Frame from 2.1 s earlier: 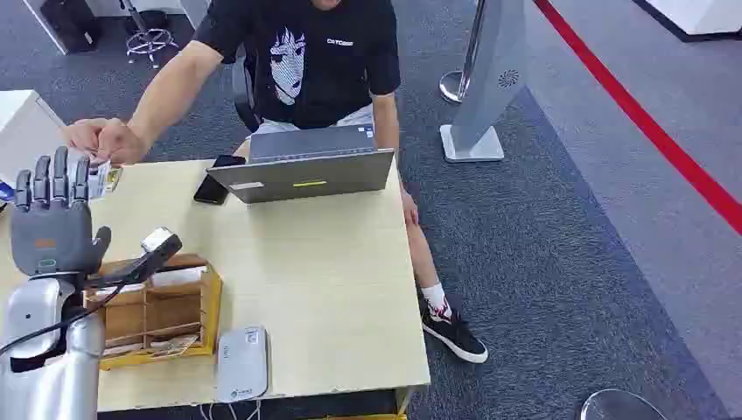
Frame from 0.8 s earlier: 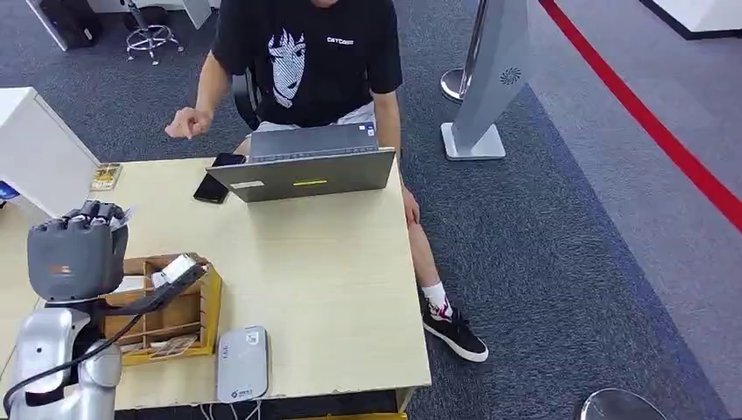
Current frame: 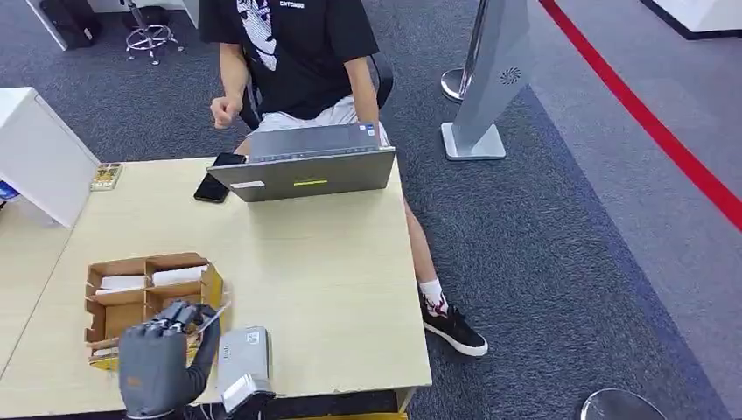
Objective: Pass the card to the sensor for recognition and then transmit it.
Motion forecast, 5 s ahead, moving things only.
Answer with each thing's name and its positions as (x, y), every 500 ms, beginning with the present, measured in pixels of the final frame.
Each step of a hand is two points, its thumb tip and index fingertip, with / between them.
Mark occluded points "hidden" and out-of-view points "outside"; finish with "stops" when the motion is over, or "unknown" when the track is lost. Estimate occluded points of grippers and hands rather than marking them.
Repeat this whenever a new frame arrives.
white ID card: (210, 320) (240, 352) (242, 354) (195, 327) (116, 281) (53, 245) hidden hidden (6, 231) hidden (162, 180)
left robot hand: (210, 312)/(192, 310) (250, 347)/(241, 336) (255, 351)/(247, 339) (207, 327)/(199, 315) (125, 285)/(118, 273) (54, 251)/(48, 239) (28, 249)/(24, 237) (1, 246)/(0, 236) (38, 249)/(29, 217) (112, 259)/(103, 197) (190, 290)/(192, 229)
right robot hand: outside outside outside outside outside (439, 378)/(455, 363) (436, 383)/(452, 365) (434, 388)/(450, 368) (439, 390)/(458, 371) (447, 391)/(467, 373) (453, 396)/(473, 379)
human hand on the left: (228, 121)/(218, 123) outside outside outside outside (148, 201)/(119, 212) (108, 213)/(63, 224) (67, 225)/(8, 236) (93, 213)/(47, 222) (138, 187)/(118, 191) (184, 160)/(173, 158)

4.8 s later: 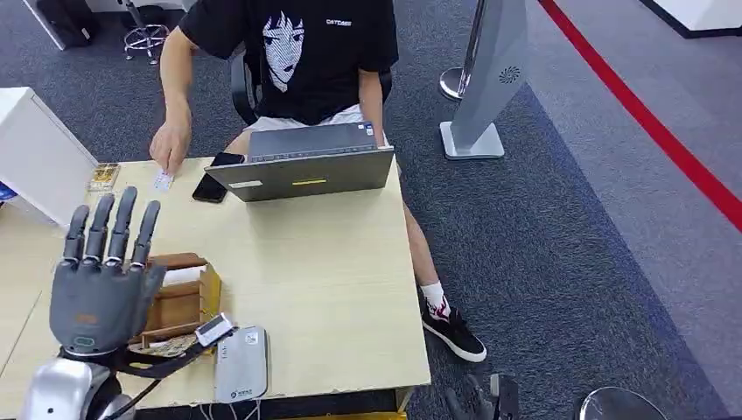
left robot hand: (159, 266)/(154, 203) (238, 327)/(249, 268) (235, 362)/(243, 301) (160, 364)/(154, 299) (134, 381)/(124, 316) (163, 375)/(153, 311) (185, 365)/(176, 302) (181, 352)/(175, 325) (181, 343)/(177, 331) (152, 291)/(149, 278) (103, 207)/(101, 193)
right robot hand: (449, 392)/(470, 376) (460, 401)/(479, 384) (466, 406)/(486, 392) (461, 407)/(480, 393) (460, 407)/(480, 393) (460, 406)/(480, 393) (461, 407)/(481, 393) (461, 406)/(480, 392) (459, 405)/(479, 391) (453, 400)/(472, 385) (444, 391)/(463, 376)
human hand on the left: (172, 175)/(163, 173) (203, 138)/(188, 136) (239, 106)/(227, 113) (264, 96)/(256, 107) (272, 115)/(263, 123) (276, 118)/(265, 125) (275, 119)/(264, 126) (274, 120)/(264, 126) (273, 121)/(263, 126) (228, 144)/(210, 146) (153, 183)/(124, 179)
human hand on the right: outside outside outside (377, 143)/(388, 154) (379, 144)/(392, 155) (379, 144)/(392, 157) (379, 145)/(392, 158) (379, 145)/(392, 158) (379, 145)/(393, 158) (386, 162)/(398, 175) (397, 191)/(405, 204)

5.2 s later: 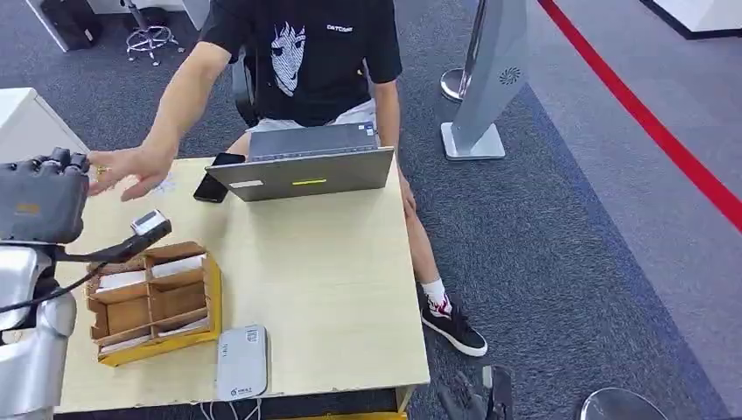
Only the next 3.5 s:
human hand on the left: (123, 198)/(89, 193) (121, 190)/(92, 186) (118, 181)/(95, 179) (116, 173)/(99, 172) (107, 184)/(91, 183) stops

